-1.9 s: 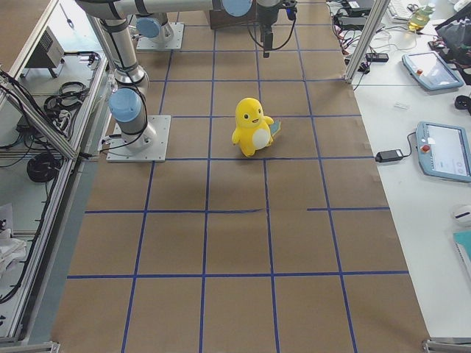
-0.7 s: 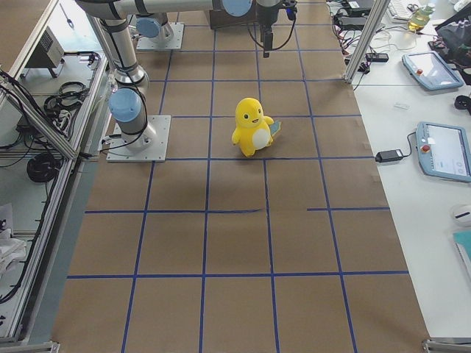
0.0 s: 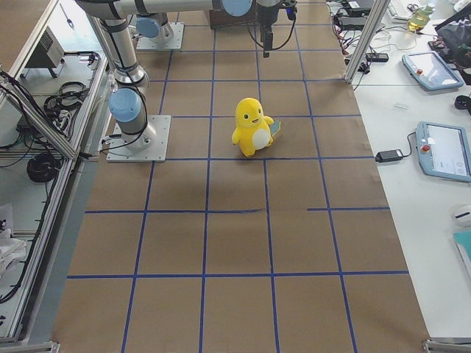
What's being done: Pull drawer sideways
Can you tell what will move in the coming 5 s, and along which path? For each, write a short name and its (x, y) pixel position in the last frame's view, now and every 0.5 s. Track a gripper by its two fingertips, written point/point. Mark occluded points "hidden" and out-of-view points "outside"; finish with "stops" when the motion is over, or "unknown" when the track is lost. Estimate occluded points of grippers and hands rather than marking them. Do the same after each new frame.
robot's left gripper: outside/(253, 6) outside/(246, 13) outside/(242, 10) outside/(244, 10) outside/(244, 11) outside/(242, 9) outside/(241, 7) stops

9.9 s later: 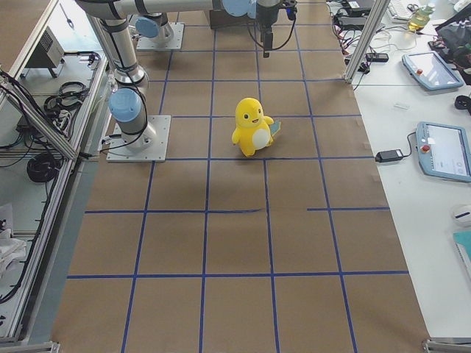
robot's left gripper: outside/(241, 1) outside/(241, 1) outside/(242, 0) outside/(243, 1) outside/(244, 4) (244, 2)/(244, 7) (246, 3)/(245, 7) stops

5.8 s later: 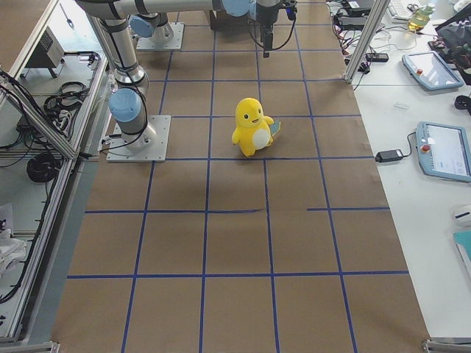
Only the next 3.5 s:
robot's left gripper: (249, 7)/(248, 11) (250, 2)/(247, 16) outside/(251, 16) outside/(251, 4) outside outside outside outside

